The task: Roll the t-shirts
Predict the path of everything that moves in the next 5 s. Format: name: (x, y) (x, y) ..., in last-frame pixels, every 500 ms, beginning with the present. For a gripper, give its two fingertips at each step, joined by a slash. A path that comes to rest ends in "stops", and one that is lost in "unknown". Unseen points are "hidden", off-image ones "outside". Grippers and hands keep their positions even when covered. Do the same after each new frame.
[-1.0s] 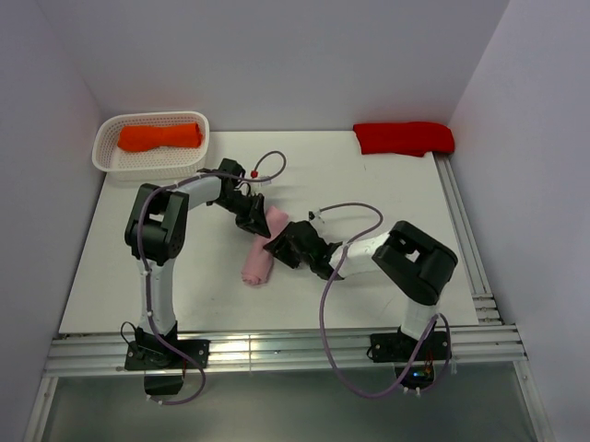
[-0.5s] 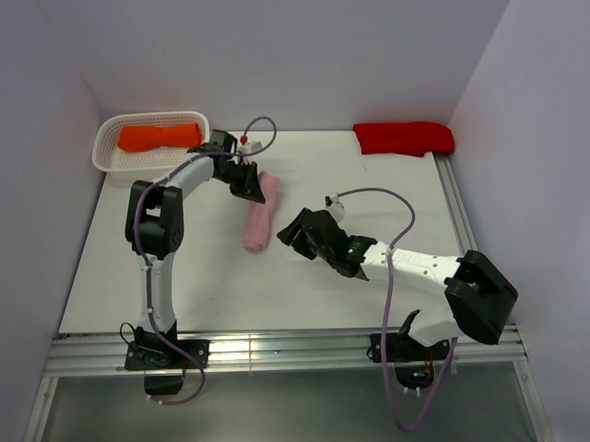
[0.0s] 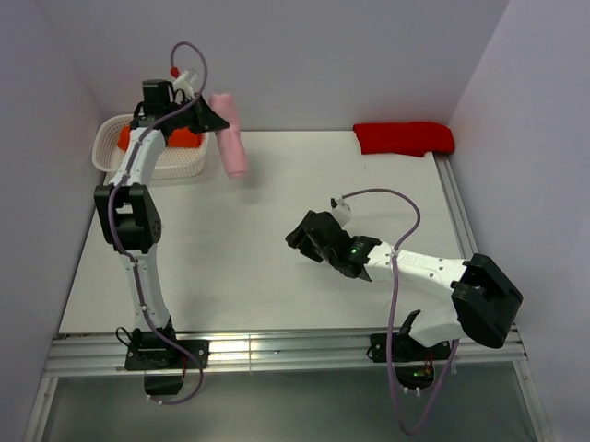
rolled pink t-shirt: (229, 135) (178, 114) (170, 135) (164, 145) (162, 150) (161, 155) stops
robot's left gripper: (226, 125)/(226, 125) (160, 106)/(160, 105) (163, 135)/(164, 135) (155, 147)/(155, 146) (146, 144)/(146, 143) (149, 154)/(149, 153) (146, 159)/(148, 151) (144, 168)/(148, 143) (144, 156)/(150, 131) stops
robot's right gripper: (288, 237)/(302, 244) (289, 241)/(303, 248) (287, 244)/(301, 251) (285, 246)/(298, 252) (284, 249)/(298, 255) (284, 249)/(298, 256) (284, 249)/(297, 255) (282, 249)/(295, 255) (281, 247)/(294, 254) (278, 249)/(291, 255) (277, 252)/(290, 258)

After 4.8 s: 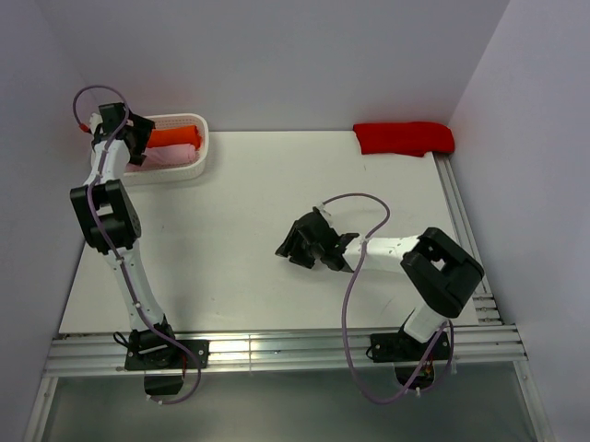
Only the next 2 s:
robot's left gripper: (145, 155)/(153, 130) (144, 145)/(154, 120) (137, 160)/(147, 137) (137, 150)/(149, 128) (153, 129)/(176, 129)
robot's right gripper: (277, 251)/(290, 258) (277, 252)/(289, 259) (275, 253)/(287, 260) (275, 253)/(287, 259) (287, 222)/(300, 229)

